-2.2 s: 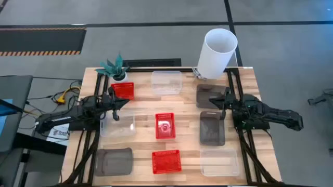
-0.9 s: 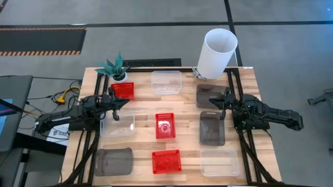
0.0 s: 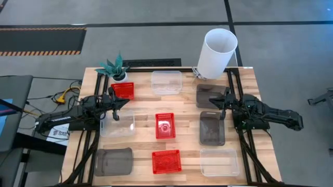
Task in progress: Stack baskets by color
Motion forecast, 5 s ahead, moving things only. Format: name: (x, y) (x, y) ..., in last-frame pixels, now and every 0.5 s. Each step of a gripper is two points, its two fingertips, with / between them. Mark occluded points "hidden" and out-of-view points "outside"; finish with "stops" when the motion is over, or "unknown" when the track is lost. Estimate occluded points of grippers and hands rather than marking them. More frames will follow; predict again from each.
dark gray plastic container: (212, 128) (212, 128) (212, 128) (212, 128) (212, 128) (212, 128) (212, 129) (212, 133) (207, 126) (211, 113) (214, 102)
clear plastic container: (220, 162) (220, 162) (220, 162) (220, 162) (220, 162) (220, 162) (220, 163) (221, 170) (221, 175) stops
robot's left gripper: (130, 101)/(130, 101) (130, 101)/(130, 101) (129, 99)/(129, 99) (130, 95)/(130, 96) (131, 88)/(133, 95) stops
robot's right gripper: (209, 100)/(209, 99) (209, 100)/(209, 99) (210, 97)/(210, 96) (210, 96)/(212, 92) (217, 106)/(222, 104) (223, 121)/(231, 118) (219, 127)/(226, 124) (219, 126)/(219, 126) (213, 115)/(213, 115) (211, 101)/(211, 101) (212, 91)/(212, 91)

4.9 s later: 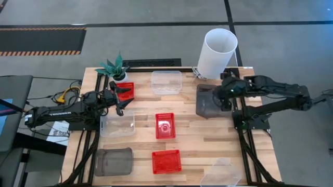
dark gray plastic container: (214, 103) (214, 99) (215, 95) (215, 96) (216, 101) (217, 106) (217, 107) (217, 108) (217, 110) stops
dark gray plastic container: (212, 97) (212, 97) (212, 97) (212, 97) (214, 102) (215, 107) (215, 108) (215, 109) stops
robot's right gripper: (212, 92)/(212, 92) (211, 85)/(211, 85) (212, 82)/(212, 82) (212, 84)/(212, 84) (214, 90)/(214, 90) (212, 96)/(212, 96) (213, 97)/(213, 95) (213, 97)/(213, 97) (212, 99)/(212, 98) (212, 100)/(212, 95) (209, 104)/(210, 98)

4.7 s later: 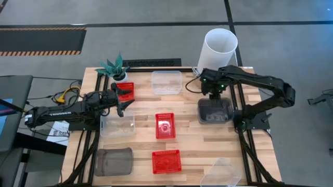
clear plastic container: (118, 124) (118, 124) (118, 124) (118, 124) (118, 124) (120, 122) (136, 123) (144, 129) (151, 136) (157, 138) (158, 138)
robot's left gripper: (133, 92)/(135, 100) (131, 97)/(133, 105) (132, 116)/(131, 125) (128, 126)/(128, 134) (128, 129)/(127, 136) (128, 131)/(128, 131) (136, 134)/(136, 134) (143, 140)/(143, 140) (140, 148)/(140, 148) (143, 144)/(143, 144) (145, 139)/(145, 139)
robot's right gripper: (211, 98)/(210, 92) (206, 108)/(206, 102) (202, 116)/(201, 110) (202, 118)/(201, 112) (202, 117)/(201, 112) (202, 117)/(201, 112) (202, 117)/(201, 112) (187, 116)/(184, 110) (176, 125)/(172, 120) (173, 133)/(169, 130) (177, 140)/(172, 138)

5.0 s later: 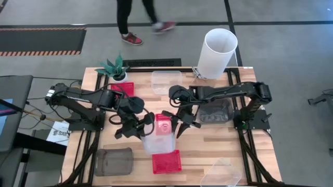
clear plastic container: (158, 138) (161, 136) (158, 117) (156, 99) (158, 82) (165, 74) (167, 75) (168, 77) stops
robot's left gripper: (145, 139)/(145, 139) (149, 134)/(149, 134) (160, 125)/(152, 133) (144, 97)/(140, 111) (131, 82)/(136, 92) stops
robot's right gripper: (177, 140)/(172, 138) (176, 139)/(175, 139) (172, 137)/(172, 137) (161, 122)/(161, 122) (151, 91)/(151, 91) (158, 85)/(158, 85) (162, 87)/(162, 87) (163, 89)/(163, 89) (163, 88)/(163, 87) stops

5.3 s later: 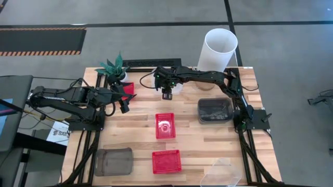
red plastic basket: (122, 91) (122, 91) (122, 91) (122, 91) (124, 94) (127, 98) (135, 104) (150, 111) (161, 118) (165, 122) (165, 123)
robot's left gripper: (132, 84)/(136, 94) (136, 93)/(138, 103) (136, 98)/(138, 107) (127, 91)/(130, 99) (126, 96)/(127, 104) (127, 103)/(127, 104) (138, 113)/(138, 113) (146, 119)/(146, 119) (156, 128)/(156, 128) (158, 127)/(158, 127) (160, 126)/(157, 127)
robot's right gripper: (163, 91)/(163, 84) (172, 94)/(172, 87) (188, 113)/(187, 106) (193, 125)/(192, 117) (193, 121)/(191, 113) (192, 120)/(191, 112) (192, 120)/(190, 112) (191, 120)/(189, 112) (196, 121)/(196, 114) (197, 124)/(196, 117) (196, 121)/(196, 114)

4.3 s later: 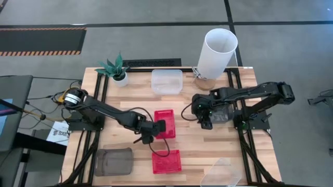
dark gray plastic container: (114, 162) (114, 162) (114, 162) (114, 162) (114, 162) (114, 162) (114, 159) (113, 156) (132, 128) (137, 86) (140, 75)
robot's left gripper: (157, 128)/(157, 128) (158, 128)/(157, 128) (161, 123)/(156, 125) (139, 126)/(135, 134) (122, 137)/(120, 144) (122, 144)/(120, 151) (123, 148)/(121, 156) (123, 146)/(123, 146) (134, 116)/(134, 116) (130, 76)/(130, 76) (131, 65)/(131, 65)
robot's right gripper: (197, 124)/(196, 116) (197, 123)/(196, 115) (196, 121)/(195, 113) (196, 121)/(195, 114) (196, 124)/(195, 116) (192, 123)/(192, 116) (193, 123)/(192, 116) (193, 123)/(192, 116) (189, 117)/(189, 110) (169, 97)/(171, 91) (161, 98)/(164, 89)

